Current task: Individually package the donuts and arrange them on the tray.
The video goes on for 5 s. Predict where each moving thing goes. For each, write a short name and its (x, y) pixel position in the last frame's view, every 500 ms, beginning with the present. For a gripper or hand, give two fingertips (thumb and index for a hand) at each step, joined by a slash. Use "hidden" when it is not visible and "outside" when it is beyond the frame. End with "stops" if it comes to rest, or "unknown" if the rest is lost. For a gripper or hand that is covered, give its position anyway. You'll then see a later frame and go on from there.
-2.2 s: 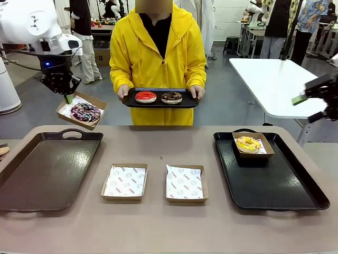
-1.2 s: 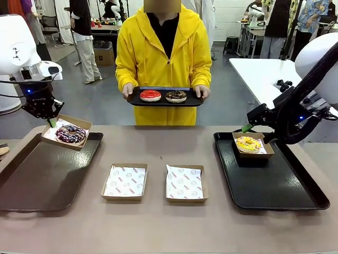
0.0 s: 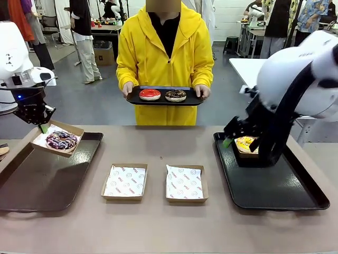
purple donut with white drizzle: (62, 141) (59, 149) (60, 149) (60, 149) (60, 149) (60, 149) (61, 149) (63, 146) (66, 145) (68, 145) (68, 145)
paper-lined cardboard box: (58, 139) (56, 146) (57, 147) (57, 147) (57, 147) (57, 147) (58, 147) (60, 144) (62, 143) (64, 143) (65, 143)
robot's left gripper: (45, 131)/(45, 131) (43, 139)/(42, 139) (43, 139)/(43, 139) (43, 139)/(43, 139) (43, 139)/(43, 139) (43, 139)/(43, 139) (44, 140)/(44, 140) (47, 136)/(47, 136) (50, 136)/(49, 136) (52, 137)/(51, 137) (54, 138)/(51, 138)
robot's right gripper: (251, 150)/(226, 145) (242, 170)/(214, 171) (232, 174)/(205, 173) (221, 178)/(194, 177) (216, 178)/(191, 176) (216, 178)/(190, 176) (217, 182)/(191, 180) (217, 186)/(191, 184) (214, 185)/(189, 183) (214, 185)/(189, 183) (210, 186)/(192, 184)

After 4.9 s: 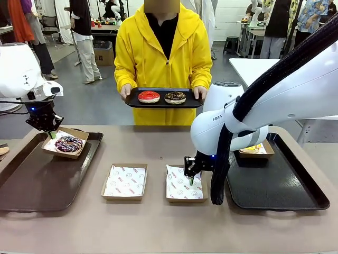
paper-lined cardboard box: (186, 184) (185, 184) (185, 184) (184, 183) (185, 168) (183, 135) (177, 120) (173, 117) (170, 114) stops
chocolate donut with sprinkles: (175, 98) (175, 98) (175, 98) (175, 98) (175, 97) (174, 97) (174, 97) (173, 97) (173, 97) (165, 85) (170, 111)
hand on the right: (197, 98)/(202, 101) (197, 98)/(202, 101) (197, 98)/(202, 100) (197, 98)/(202, 100) (197, 97)/(202, 99) (196, 97)/(201, 99) (191, 96)/(195, 99) (180, 95)/(179, 99) (168, 94)/(164, 98) (160, 80)/(157, 86) (161, 106)/(158, 114)
robot's left gripper: (53, 137)/(53, 137) (61, 137)/(44, 137) (60, 137)/(44, 136) (61, 136)/(39, 135) (56, 131)/(36, 136) (13, 121)/(3, 137) outside outside stops
robot's right gripper: (204, 186)/(198, 186) (202, 186)/(200, 186) (201, 186)/(201, 186) (201, 186)/(201, 186) (203, 171)/(203, 171) (205, 132)/(204, 132) (194, 120)/(194, 120) (189, 114)/(189, 114) stops

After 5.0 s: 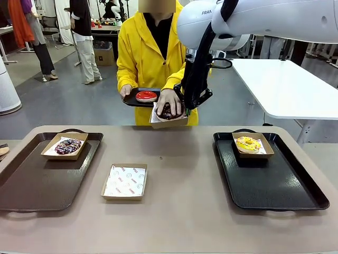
paper-lined cardboard box: (170, 114) (170, 115) (170, 115) (175, 113) (216, 118) (247, 129) (251, 147) (253, 157) stops
chocolate donut with sprinkles: (170, 111) (170, 113) (170, 113) (175, 112) (212, 117) (242, 129) (246, 148) (249, 159) stops
red glazed donut: (146, 97) (147, 96) (145, 97) (137, 102) (138, 103) (142, 102) (146, 102) stops
small black serving tray: (161, 98) (162, 97) (160, 98) (152, 103) (154, 104) (157, 103) (162, 103) stops
hand on the left: (127, 94)/(124, 99) (129, 93)/(125, 97) (127, 94)/(123, 98) (118, 99)/(114, 103) (119, 100)/(115, 104) (123, 99)/(119, 103) (127, 98)/(123, 103) stops
hand on the right: (161, 106)/(158, 114) (193, 91)/(192, 97) (194, 98)/(198, 101) (185, 101)/(189, 104) (187, 102)/(192, 105) (192, 103)/(198, 105) (196, 103)/(202, 105) stops
robot's left gripper: outside outside outside outside outside (34, 94)/(20, 114) (74, 112)/(54, 126) (98, 134)/(75, 141) (114, 161)/(89, 162) (120, 173)/(95, 172) (119, 171)/(94, 171)
robot's right gripper: (189, 114)/(188, 114) (189, 114)/(188, 114) (189, 114)/(188, 114) (191, 113)/(191, 113) (241, 104)/(240, 104) (268, 133)/(268, 133) (270, 152)/(270, 152) (271, 158)/(270, 158) stops

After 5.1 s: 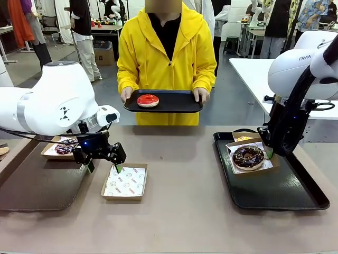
paper-lined cardboard box: (252, 157) (253, 163) (254, 170) (257, 176) (259, 178) (258, 180) (258, 182) (257, 183) (254, 183) stops
paper-lined cardboard box: (125, 182) (125, 182) (125, 182) (125, 182) (125, 182) (125, 182) (125, 182) (125, 182) (125, 182) (126, 181) (127, 170)
chocolate donut with sprinkles: (248, 158) (249, 164) (250, 170) (253, 176) (254, 179) (254, 180) (253, 181) (252, 183) (249, 183) stops
robot's left gripper: (119, 171)/(94, 171) (119, 172)/(94, 171) (119, 177)/(94, 177) (125, 179)/(99, 178) (124, 179)/(99, 177) (122, 178)/(97, 177) (121, 179)/(96, 178) (113, 182)/(106, 182) (113, 182)/(106, 182) (110, 182)/(109, 182) (111, 174)/(111, 174)
robot's right gripper: (271, 157)/(270, 157) (271, 158)/(270, 158) (271, 169)/(271, 169) (277, 176)/(277, 176) (277, 178)/(277, 178) (275, 179)/(274, 179) (274, 182)/(273, 182) (278, 183)/(269, 181) (285, 182)/(263, 179) (288, 181)/(261, 177) (290, 170)/(264, 162)

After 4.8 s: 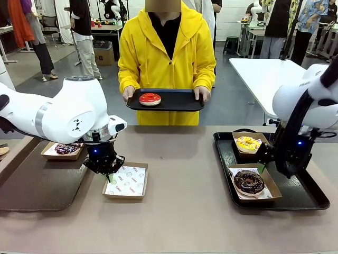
paper-lined cardboard box: (126, 180) (127, 153) (131, 128) (135, 125) (137, 124) (137, 124) (137, 125) (137, 126) (136, 127) (104, 134) (64, 152)
red glazed donut: (150, 99) (151, 98) (153, 97) (152, 98) (151, 93) (146, 109) (142, 120) (140, 126) (140, 128) (109, 135) (71, 153)
small black serving tray: (165, 100) (166, 100) (168, 98) (167, 99) (166, 100) (162, 101) (159, 103) (156, 104) (154, 105) stops
hand on the left: (130, 96)/(127, 102) (132, 96)/(128, 100) (133, 94)/(129, 99) (133, 95)/(129, 99) (131, 95)/(128, 99) (128, 95)/(125, 99) (124, 96)/(121, 101) (121, 98)/(117, 103) (118, 100)/(115, 105) (116, 100)/(112, 106) (116, 101)/(112, 106)
hand on the right: (197, 99)/(204, 102) (191, 92)/(197, 95) (162, 86)/(158, 86) (149, 94)/(144, 95) (145, 89)/(141, 91) (137, 101)/(137, 110) (154, 103)/(156, 113) (190, 97)/(195, 105) (186, 104)/(193, 108) (184, 104)/(191, 109) (183, 106)/(192, 109)
robot's left gripper: (110, 181)/(110, 181) (110, 155)/(110, 155) (114, 126)/(114, 126) (121, 123)/(121, 123) (121, 123)/(121, 123) (122, 123)/(122, 123) (122, 123)/(122, 123) (122, 123)/(122, 123) (121, 123)/(121, 123) (91, 127)/(90, 127) (44, 148)/(44, 148)
robot's right gripper: (288, 179)/(261, 174) (318, 153)/(297, 135) outside outside outside stops

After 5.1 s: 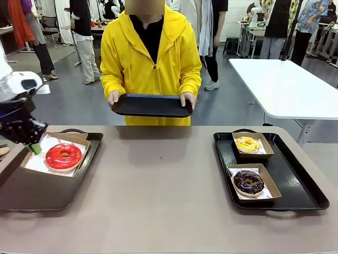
paper-lined cardboard box: (55, 156) (44, 163) (44, 163) (45, 167) (48, 175) (51, 178) (51, 180) stops
red glazed donut: (64, 158) (52, 166) (52, 165) (52, 169) (55, 176) (58, 179) (57, 180) stops
small black serving tray: (152, 106) (173, 102) (204, 96) (234, 90) (249, 86) (269, 86) (278, 92) (286, 97) (288, 97) stops
hand on the left: (116, 101)/(112, 106) (136, 100)/(134, 107) (177, 96)/(174, 103) (221, 93)/(218, 99) (252, 92)/(251, 97) (278, 93)/(279, 98) (288, 100)/(290, 105) (296, 106)/(300, 111) (299, 107)/(304, 112) stops
hand on the right: (183, 106)/(192, 110) (200, 100)/(209, 103) (225, 91)/(234, 91) (243, 82)/(248, 81) (246, 77)/(250, 76) (252, 78)/(255, 76) (260, 82)/(263, 80) (266, 86)/(270, 84) (268, 86)/(273, 85) stops
robot's left gripper: (38, 151)/(38, 151) (28, 160)/(27, 160) (27, 158)/(26, 158) (26, 162)/(26, 162) (31, 170)/(30, 170) (34, 173)/(34, 173) (44, 173)/(24, 172) (46, 171)/(22, 170) (45, 165)/(21, 166) (22, 132)/(11, 146) outside

